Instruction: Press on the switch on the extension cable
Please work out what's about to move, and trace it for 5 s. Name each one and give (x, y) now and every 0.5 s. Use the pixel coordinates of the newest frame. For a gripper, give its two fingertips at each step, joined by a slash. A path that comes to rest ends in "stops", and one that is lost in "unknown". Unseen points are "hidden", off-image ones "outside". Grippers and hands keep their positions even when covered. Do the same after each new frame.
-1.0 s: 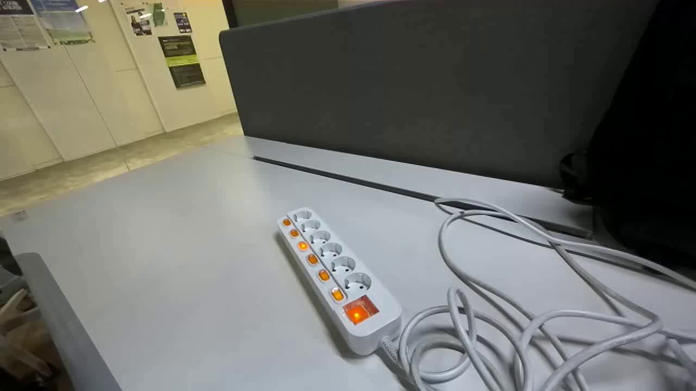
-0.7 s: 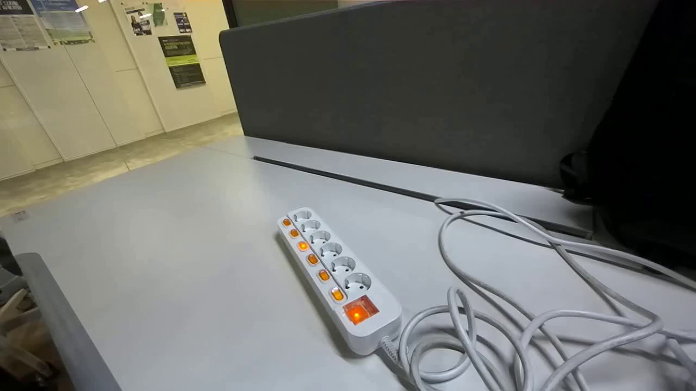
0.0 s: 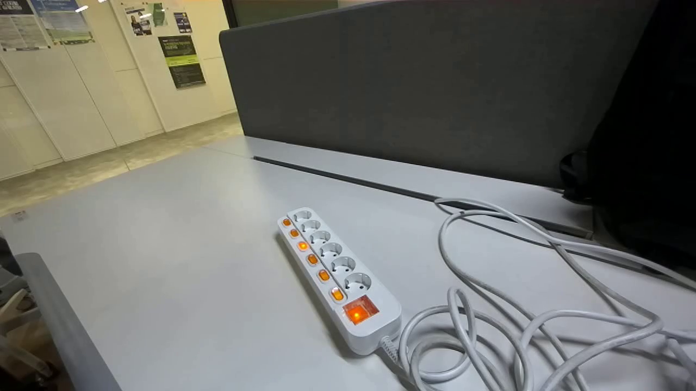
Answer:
gripper: outside outside outside outside/(93, 42) (268, 141)/(232, 144) (281, 199)/(271, 197) (279, 219)/(278, 218) (282, 218)/(282, 218) (293, 225)/(293, 225) (309, 241)/(309, 241) (306, 248)/(306, 248)

